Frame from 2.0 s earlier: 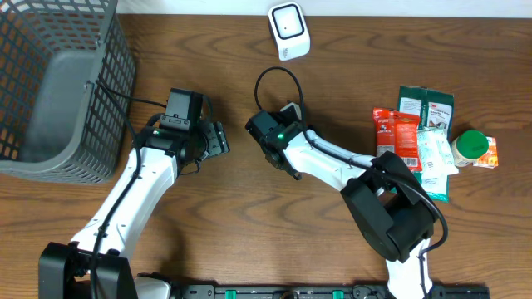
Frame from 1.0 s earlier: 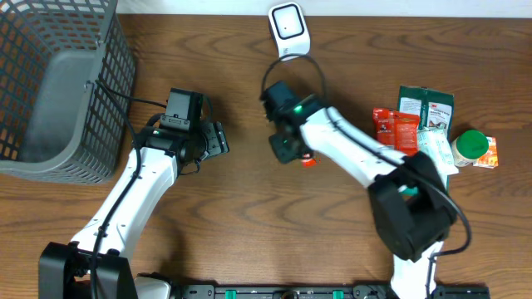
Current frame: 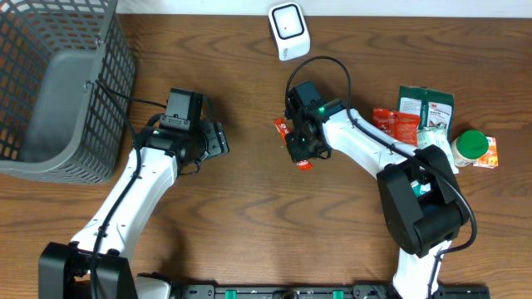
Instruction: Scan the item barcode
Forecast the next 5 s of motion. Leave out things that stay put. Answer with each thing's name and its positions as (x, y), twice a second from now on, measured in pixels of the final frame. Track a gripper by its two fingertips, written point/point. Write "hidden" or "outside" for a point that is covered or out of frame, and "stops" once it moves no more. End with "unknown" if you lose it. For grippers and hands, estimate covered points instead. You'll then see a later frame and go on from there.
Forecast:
robot's right gripper: (299, 153)/(299, 153) (304, 156)/(304, 156) (307, 170)/(307, 170) (297, 161)/(297, 161) (302, 174)/(302, 174) (323, 153)/(325, 152) (322, 117)/(322, 117) (265, 122)/(265, 121) (270, 124)/(271, 124) (275, 129)/(275, 129) (276, 134)/(276, 134)

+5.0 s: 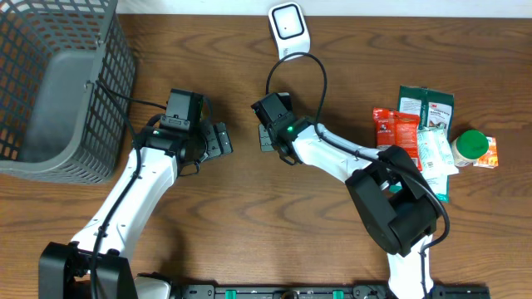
red Nescafe stick sachet: hidden (299, 149) (306, 155) (314, 161) (315, 161) (315, 161) (315, 161) (318, 161) stops
robot's right gripper: (276, 134)/(276, 134) (285, 160)/(285, 160) (299, 178)/(303, 176) (305, 146)/(305, 146) (314, 147)/(314, 147) (308, 144)/(326, 141) (303, 166)/(333, 167) (308, 168)/(324, 166) (313, 169)/(335, 164) (312, 181)/(330, 178) (313, 180)/(328, 178)

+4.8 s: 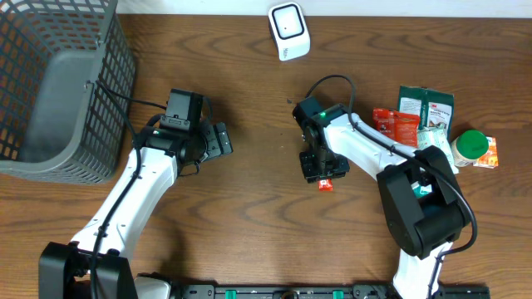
red Nescafe stick sachet: (321, 160) (320, 160) (320, 151) (330, 121) (334, 75) (316, 47) (303, 28) (293, 26) (291, 33) (299, 41) (345, 41)
robot's right gripper: (313, 181)/(328, 178) (315, 178)/(327, 176) (322, 176)/(322, 176) (337, 136)/(337, 136) (330, 86)/(330, 86) (311, 72)/(311, 72) (303, 34)/(303, 34) (288, 42)/(288, 42) (286, 49)/(286, 49) (292, 57)/(292, 57) (344, 53)/(344, 53)

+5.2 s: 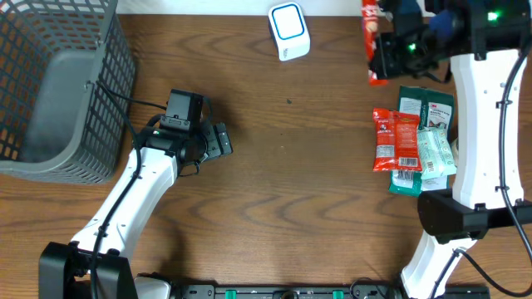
red Nescafe stick sachet: (372, 38) (408, 91) (423, 135) (424, 142) stops
robot's right gripper: (373, 65)/(373, 65) (413, 118)/(413, 118) (431, 148)/(431, 148) (409, 144)/(437, 144) (375, 140)/(406, 141) (370, 140)/(409, 141) (370, 140)/(409, 141) (369, 139)/(409, 140) (383, 109)/(429, 111) (409, 104)/(465, 109) (455, 137)/(521, 145)

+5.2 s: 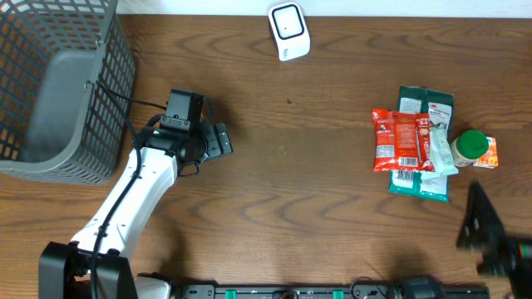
robot's left gripper: (190, 153)/(226, 142) (190, 153)/(226, 142) (190, 153)/(226, 142) (190, 153)/(226, 142) (190, 153)/(226, 142) (190, 153)/(226, 142) (190, 153)/(226, 142) (190, 151)/(225, 140) (169, 132)/(210, 122) (130, 154)/(174, 150) (114, 196)/(156, 189)
robot's right gripper: (475, 179)/outside (448, 213)/(509, 219) (436, 174)/(493, 178) (408, 160)/(462, 156) (381, 168)/(425, 165) (379, 171)/(422, 168) stops

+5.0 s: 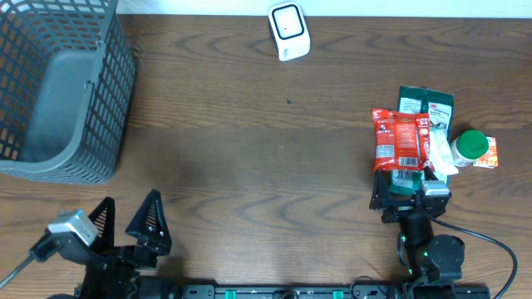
robot's left gripper: (114, 196)/(156, 189) (100, 184)/(143, 181) (81, 164)/(128, 175) (120, 155)/(158, 158) (139, 166)/(177, 162) (144, 170)/(184, 169) stops

